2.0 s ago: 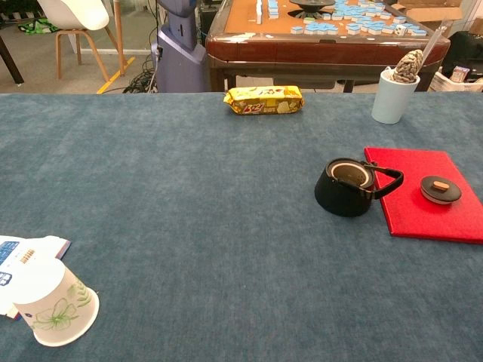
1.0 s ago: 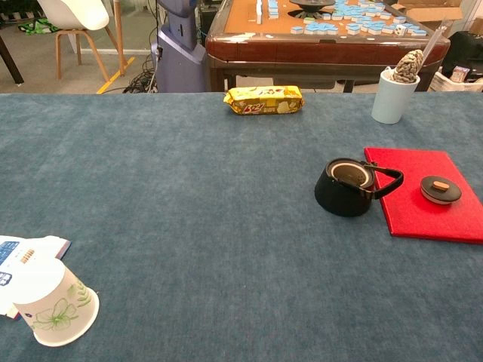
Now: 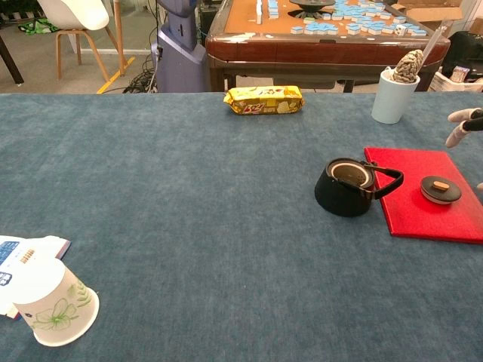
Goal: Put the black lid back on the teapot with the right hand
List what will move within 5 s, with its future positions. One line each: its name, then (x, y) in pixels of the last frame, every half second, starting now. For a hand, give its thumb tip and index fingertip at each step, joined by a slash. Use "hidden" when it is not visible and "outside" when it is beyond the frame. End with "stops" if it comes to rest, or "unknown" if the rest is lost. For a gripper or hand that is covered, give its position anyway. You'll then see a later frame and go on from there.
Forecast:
black teapot lid: (441, 190) (441, 190) (441, 190) (441, 190) (441, 190) (441, 191) (443, 193) (444, 190) (448, 177) (435, 159) (402, 153)
right robot hand: (478, 187)/(449, 145) (461, 194)/(432, 153) (449, 201)/(421, 163) (450, 205)/(422, 168) (450, 207)/(423, 171) (449, 207)/(426, 176) (448, 208)/(428, 178) (450, 204)/(429, 176) (455, 194)/(433, 163) (441, 175)/(419, 144) (409, 169)/(388, 139)

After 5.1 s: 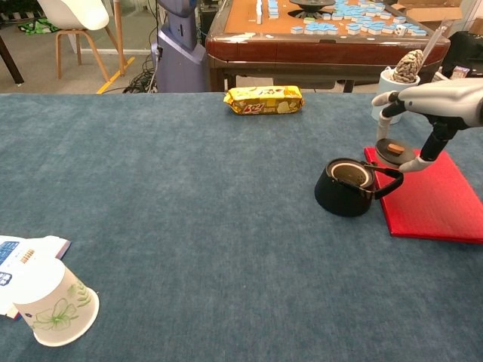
black teapot lid: (395, 153) (380, 157) (371, 158) (364, 161) (359, 166) (355, 171) stops
right robot hand: (402, 168)/(381, 139) (387, 171)/(366, 143) (377, 173)/(358, 144) (369, 176)/(350, 147) (368, 180)/(346, 147) (367, 183)/(341, 144) (371, 173)/(341, 121) (375, 163)/(351, 117) (382, 169)/(369, 149) (391, 176)/(376, 156) (393, 187)/(375, 162)

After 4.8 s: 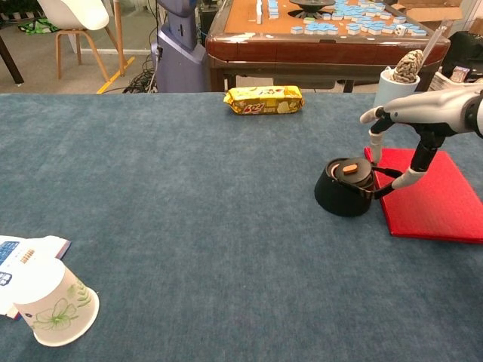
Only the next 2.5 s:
right robot hand: (394, 185)/(376, 161) (391, 189)/(373, 164) (390, 194)/(372, 168) (391, 172)/(373, 144) (431, 146)/(409, 108) outside

